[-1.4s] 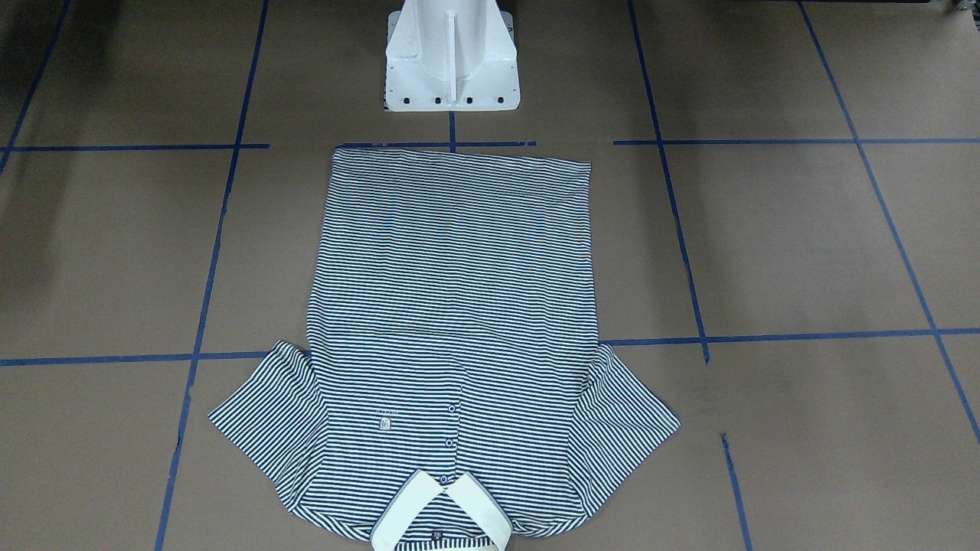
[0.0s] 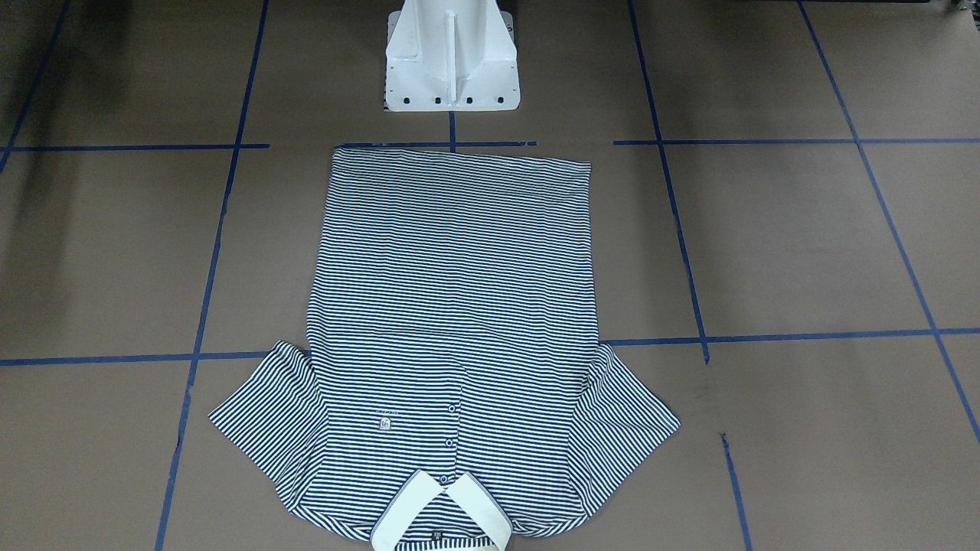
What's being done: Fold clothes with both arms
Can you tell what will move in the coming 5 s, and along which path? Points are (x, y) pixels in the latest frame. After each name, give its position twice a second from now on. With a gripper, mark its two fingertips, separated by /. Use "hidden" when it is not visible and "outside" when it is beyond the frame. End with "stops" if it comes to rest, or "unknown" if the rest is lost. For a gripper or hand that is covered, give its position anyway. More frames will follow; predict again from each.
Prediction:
robot's right gripper: outside outside (16, 348)/outside (180, 400)/(134, 404) (226, 408)/(193, 410) (229, 415)/(199, 417) (226, 421)/(205, 423) (225, 425)/(225, 425) (294, 419)/(294, 419) (378, 423)/(378, 422) (403, 413)/(392, 411)

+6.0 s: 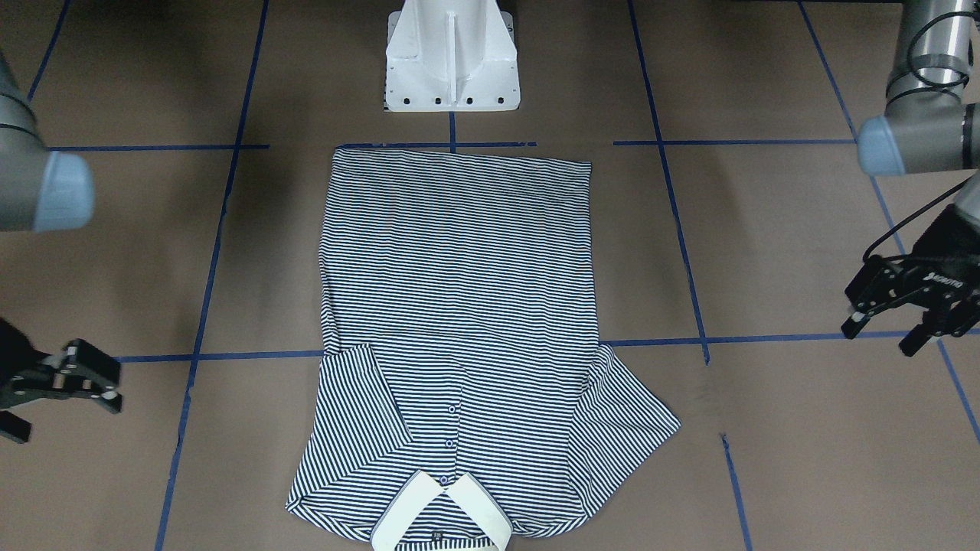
robot's left gripper: (906, 350)/(849, 332) (798, 423)/(749, 417) (721, 435)/(679, 433) (696, 434)/(661, 432) (689, 431)/(659, 430) (681, 428)/(656, 428) (665, 428)/(664, 428) (626, 428)/(626, 428) (547, 416)/(547, 416) (517, 402)/(495, 404) (536, 362)/(474, 355)
robot's right gripper: (123, 411)/(38, 437) (1, 395)/outside outside outside outside outside outside outside outside outside (63, 374)/outside

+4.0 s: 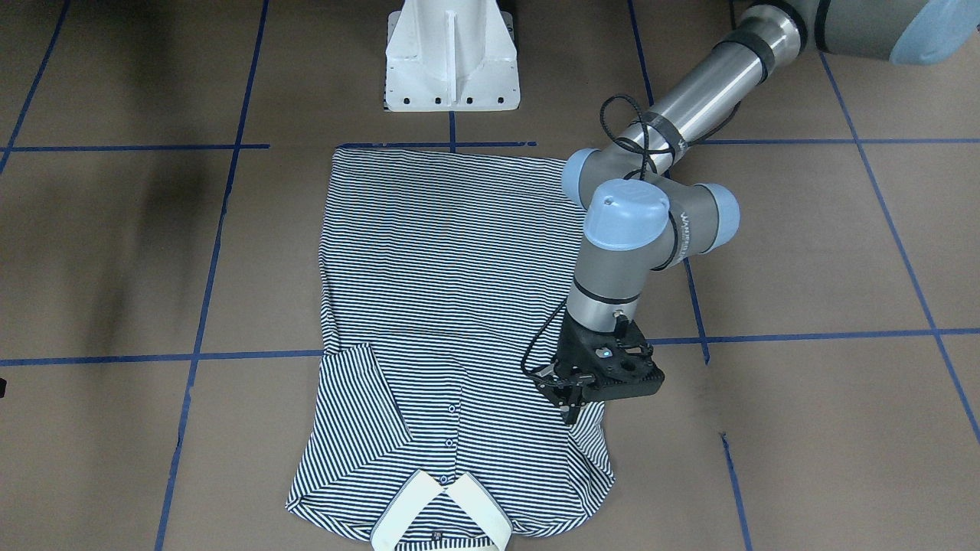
robot's left gripper: (546, 415)/(546, 416) (517, 402)/(494, 404) (536, 361)/(475, 354) (583, 276)/(526, 261) (595, 185)/(547, 174) (595, 171)/(561, 168) (597, 175)/(566, 173) (592, 171)/(563, 170) (580, 171)/(570, 170) (568, 166)/(567, 166) (560, 164)/(559, 164)
robot's right gripper: outside outside (67, 372)/outside (291, 269)/(231, 271) (375, 175)/(328, 177) (380, 160)/(333, 162) (379, 161)/(332, 162) (378, 162)/(332, 163) (378, 163)/(331, 164) (369, 171)/(333, 168) (362, 166)/(334, 163)

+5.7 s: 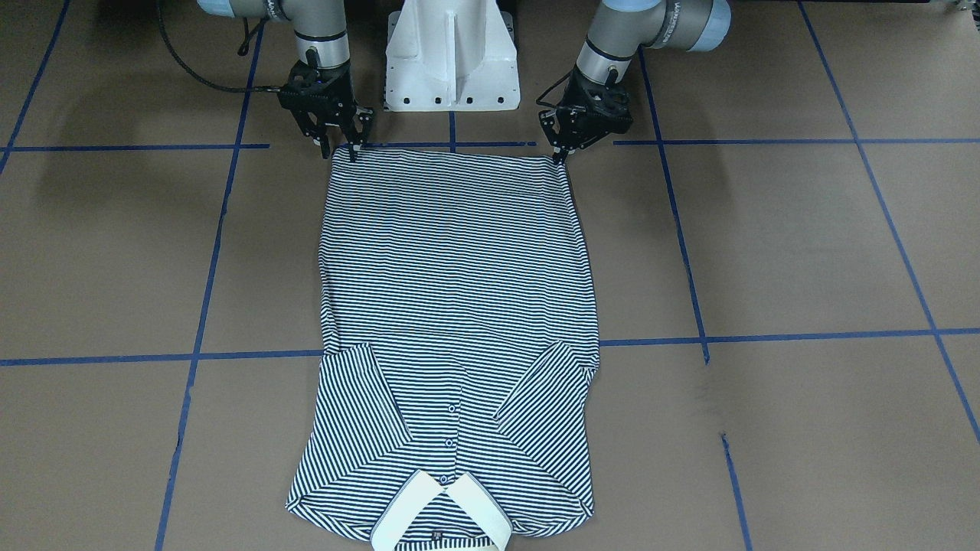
striped polo shirt with white collar: (453, 350) (453, 350) (453, 350) (453, 340) (447, 261) (445, 235) (448, 281) (450, 322) stops
robot's left gripper: (556, 163)/(555, 163) (556, 163)/(555, 163) (554, 162)/(553, 162) (552, 151)/(552, 151) (557, 52)/(556, 52) (569, 36)/(568, 36) (605, 149)/(603, 149) (613, 281)/(611, 281) (622, 364)/(620, 364) (620, 372)/(619, 372) (638, 346)/(595, 341)
robot's right gripper: (353, 165)/(331, 162) (349, 167)/(334, 164) (346, 166)/(338, 164) (336, 155)/(336, 155) (295, 69)/(295, 69) (289, 51)/(289, 51) (277, 167)/(276, 167) (287, 306)/(287, 306) (297, 397)/(296, 396) (306, 403)/(301, 402) (294, 412)/(252, 412)

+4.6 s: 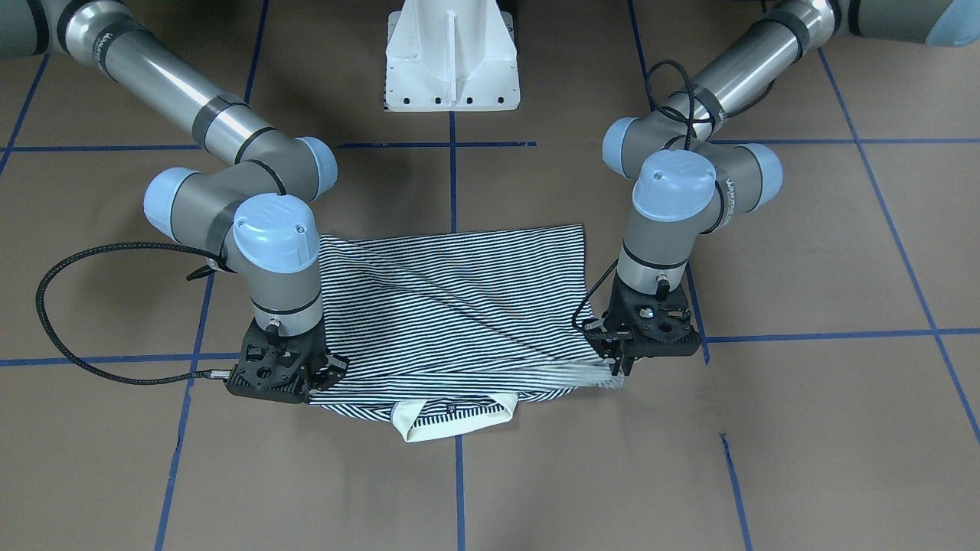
striped polo shirt with white collar: (455, 324) (455, 324) (455, 324) (455, 324) (455, 324) (462, 328) (518, 351) (555, 369) (565, 380) (574, 391) (579, 396)
robot's left gripper: (620, 371)/(617, 371) (643, 335)/(591, 329) (618, 261)/(571, 253) (583, 239)/(561, 237) (578, 237)/(562, 235) (581, 239)/(580, 238) (669, 312)/(668, 312) (723, 438)/(722, 438) (749, 469)/(736, 467) (761, 448)/(702, 435) (764, 445)/(699, 431)
robot's right gripper: (308, 403)/(298, 402) (289, 409)/(236, 412) (266, 381)/(195, 391) (263, 379)/(191, 389) (260, 380)/(189, 389) (258, 380)/(188, 389) (257, 381)/(186, 390) (256, 381)/(185, 389) (264, 379)/(193, 387) (362, 382)/(302, 376) (449, 397)/(409, 387)

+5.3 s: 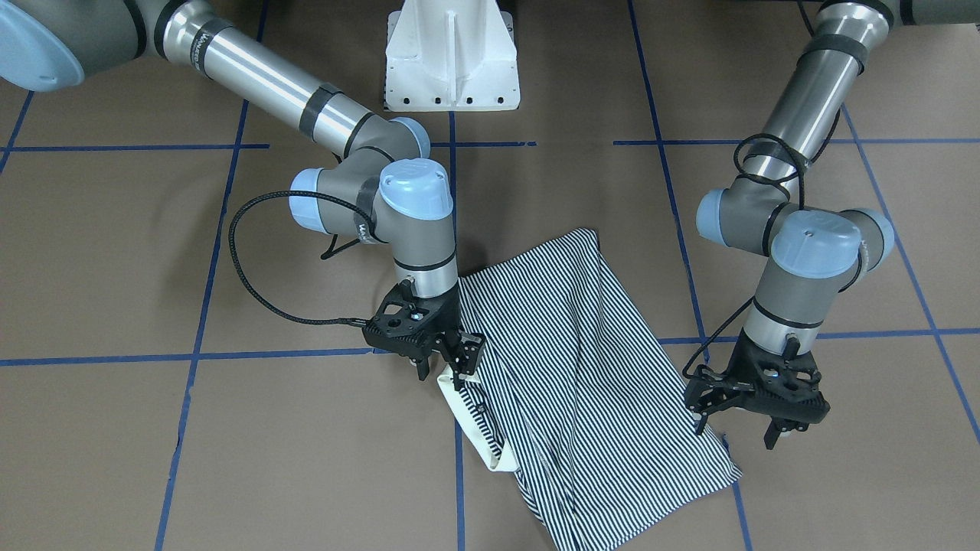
striped polo shirt with white collar: (579, 396) (580, 396) (580, 396) (531, 386) (466, 349) (452, 337) stops
robot's right gripper: (460, 393)/(426, 383) (459, 389)/(430, 380) (450, 384)/(448, 383) (411, 357)/(409, 356) (357, 291)/(355, 291) (348, 273)/(341, 273) (369, 238)/(327, 237) (408, 197)/(354, 196) (417, 198)/(381, 204) (413, 199)/(389, 207) (409, 199)/(390, 206)

